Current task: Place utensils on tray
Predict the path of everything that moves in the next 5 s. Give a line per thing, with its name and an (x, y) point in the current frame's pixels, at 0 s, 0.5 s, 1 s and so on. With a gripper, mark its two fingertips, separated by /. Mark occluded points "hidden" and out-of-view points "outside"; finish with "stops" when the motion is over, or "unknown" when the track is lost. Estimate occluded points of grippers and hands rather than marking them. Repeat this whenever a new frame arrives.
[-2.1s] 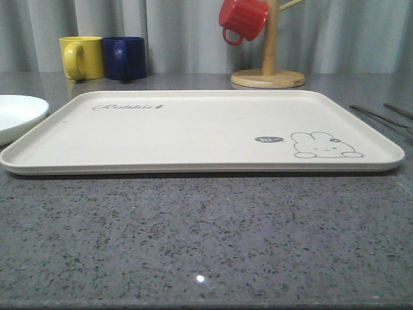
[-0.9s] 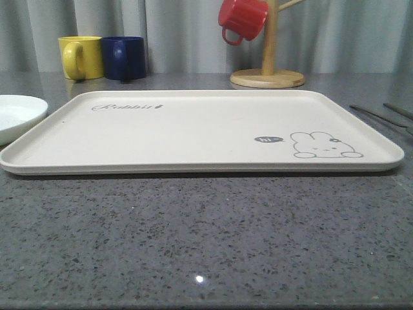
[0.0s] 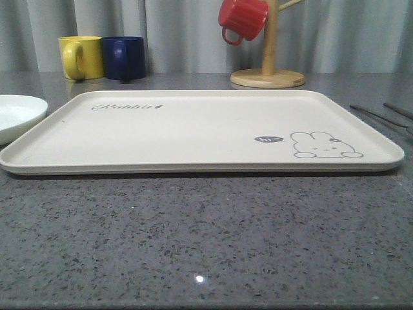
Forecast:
white plate: (14, 118) (14, 118) (14, 118) (15, 110) (43, 85) (92, 71) (142, 121) (144, 124) stops
left gripper: outside outside outside outside outside (27, 60)/(32, 56) (80, 111)/(91, 107) (72, 108)/(103, 103) outside outside outside

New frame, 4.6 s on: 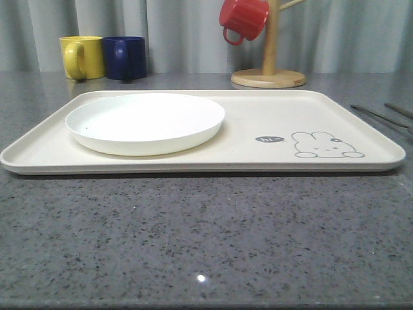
metal fork: (389, 120) (389, 120) (389, 120) (389, 120) (389, 120) (389, 120) (386, 120) (372, 88) (305, 94) (265, 117) (262, 127)
right gripper: outside outside outside outside outside (398, 103)/(412, 103) (394, 123)/(406, 123) (365, 95)/(376, 95) (293, 96)/(303, 96) (266, 101)/(283, 100) (282, 81)/(311, 80)

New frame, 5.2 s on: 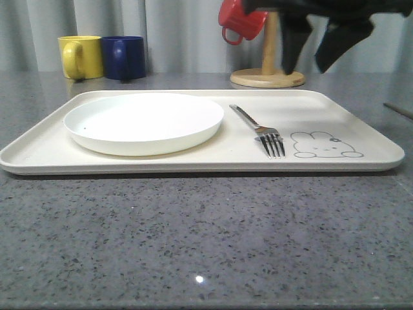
metal chopsticks: (402, 112) (402, 112) (402, 112) (400, 111) (399, 110) (324, 101) (290, 116) (285, 128) stops
right gripper: (288, 73)/(321, 72) outside (412, 119)/(412, 119) (412, 120)/(412, 120) (412, 121)/(412, 121) (322, 105)/(330, 106) (282, 116)/(294, 117) (281, 116)/(301, 116) outside outside outside

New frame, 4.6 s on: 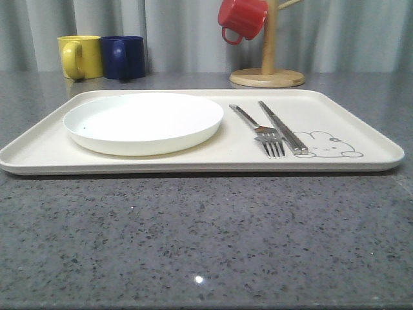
metal spoon: hidden hidden hidden (399, 56) (354, 98) (337, 132) stops
right gripper: outside outside outside (408, 70)/(412, 70) (338, 96)/(348, 96) (322, 130)/(332, 130) (316, 106)/(340, 105) (372, 52)/(399, 48) outside outside outside

